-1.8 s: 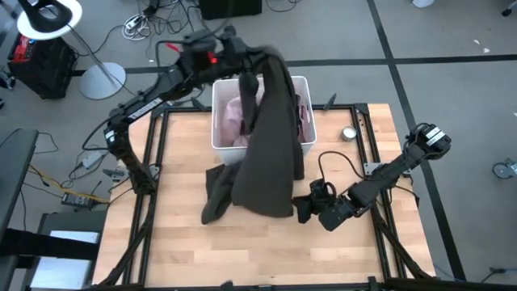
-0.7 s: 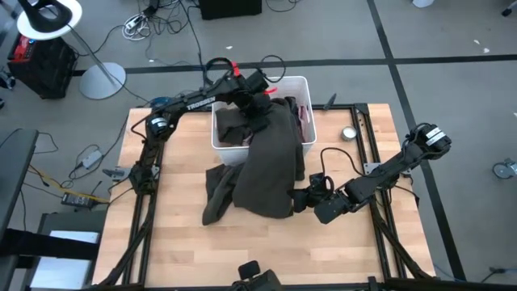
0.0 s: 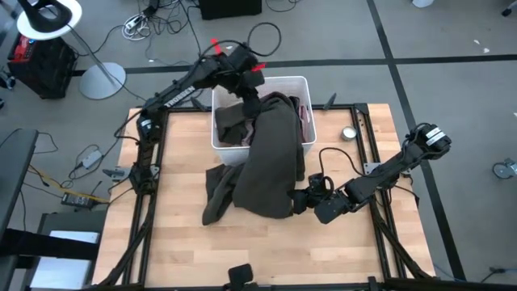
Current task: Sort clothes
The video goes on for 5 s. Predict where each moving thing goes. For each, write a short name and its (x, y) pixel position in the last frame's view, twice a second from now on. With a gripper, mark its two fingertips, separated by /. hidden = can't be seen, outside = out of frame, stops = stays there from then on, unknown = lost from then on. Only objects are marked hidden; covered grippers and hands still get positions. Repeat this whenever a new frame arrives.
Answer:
dark gray hoodie: (260, 158) (260, 158) (260, 158) (260, 158) (260, 158) (260, 158) (260, 158) (260, 158) (260, 156) (257, 157) (258, 142)
robot's left gripper: (257, 93)/(260, 102) (241, 93)/(244, 102) (228, 123)/(231, 133) (223, 162)/(227, 170) (217, 179)/(222, 185) (222, 188)/(227, 193) (220, 191)/(225, 196) (219, 191)/(224, 197) (224, 192)/(224, 192) (231, 169)/(231, 169) (229, 114)/(229, 114)
robot's right gripper: (287, 193)/(290, 192) (292, 200)/(294, 198) (299, 205)/(301, 202) (307, 201)/(308, 198) (306, 199)/(312, 191) (292, 199)/(298, 191) (288, 200)/(296, 194) (277, 204)/(283, 198) (276, 203)/(277, 202) (275, 182)/(275, 181) (278, 122)/(279, 122)

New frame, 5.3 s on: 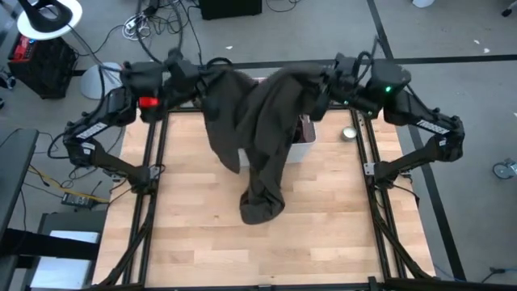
dark gray hoodie: (261, 128) (261, 136) (262, 145) stops
robot's left gripper: (222, 71)/(222, 71) (245, 64)/(245, 64) (247, 100)/(247, 100) (246, 120)/(246, 120) (246, 111)/(248, 114) (243, 99)/(246, 103) (235, 116)/(238, 122) (245, 166)/(249, 171) (241, 184)/(245, 188) (235, 187)/(239, 191) (239, 193)/(242, 198)
robot's right gripper: (293, 76)/(293, 75) (278, 70)/(278, 69) (264, 109)/(264, 109) (257, 136)/(257, 136) (260, 127)/(264, 124) (275, 120)/(280, 116) (290, 145)/(294, 139) (291, 189)/(294, 183) (290, 197)/(294, 192) (284, 187)/(292, 179) (277, 195)/(281, 188)

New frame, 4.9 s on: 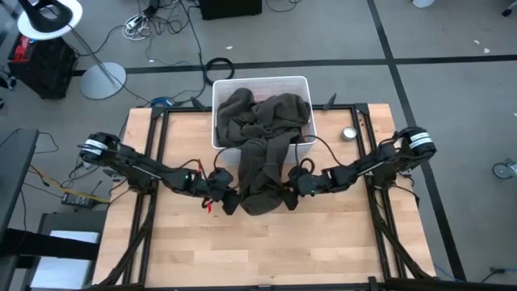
dark gray hoodie: (262, 143) (261, 141) (260, 136) (259, 122) (262, 101) (265, 86) (262, 113) stops
robot's left gripper: (238, 192)/(241, 196) (249, 194)/(251, 198) (253, 181)/(254, 184) (243, 122)/(245, 126) (222, 89)/(224, 92) (207, 75)/(210, 78) (204, 82)/(207, 85) (211, 98)/(213, 100) (213, 100)/(214, 102) (213, 99)/(215, 101) (215, 95)/(217, 97)
robot's right gripper: (276, 193)/(282, 185) (266, 195)/(267, 194) (255, 169)/(255, 169) (263, 104)/(263, 104) (273, 56)/(273, 56) (292, 23)/(293, 22) (261, 92)/(261, 92) (249, 132)/(249, 131) (246, 124)/(249, 122) (258, 104)/(263, 98) (287, 112)/(290, 102)

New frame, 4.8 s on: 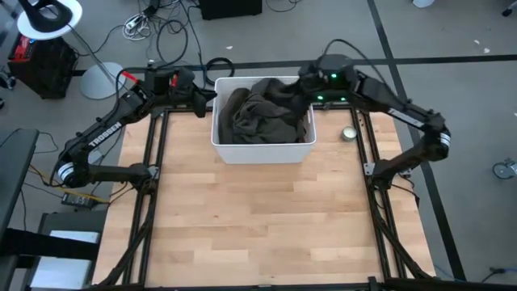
robot's left gripper: (215, 92)/(217, 94) (216, 112)/(217, 115) (216, 149)/(215, 153) (217, 168)/(216, 171) (214, 170)/(213, 173) (213, 171)/(213, 175) (210, 174)/(209, 177) (207, 168)/(207, 171) (202, 167)/(202, 171) stops
robot's right gripper: (272, 98)/(276, 91) (301, 136)/(302, 125) (310, 167)/(309, 157) (308, 181)/(306, 172) (308, 179)/(307, 171) (309, 182)/(309, 172) (313, 181)/(313, 170) (317, 179)/(316, 170) stops

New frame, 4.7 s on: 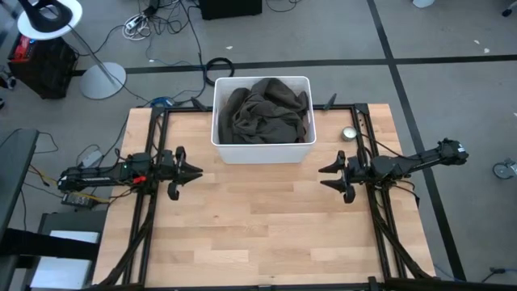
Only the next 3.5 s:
robot's right gripper: (320, 182)/(318, 171) (318, 178)/(318, 168) (317, 168)/(319, 158) stops

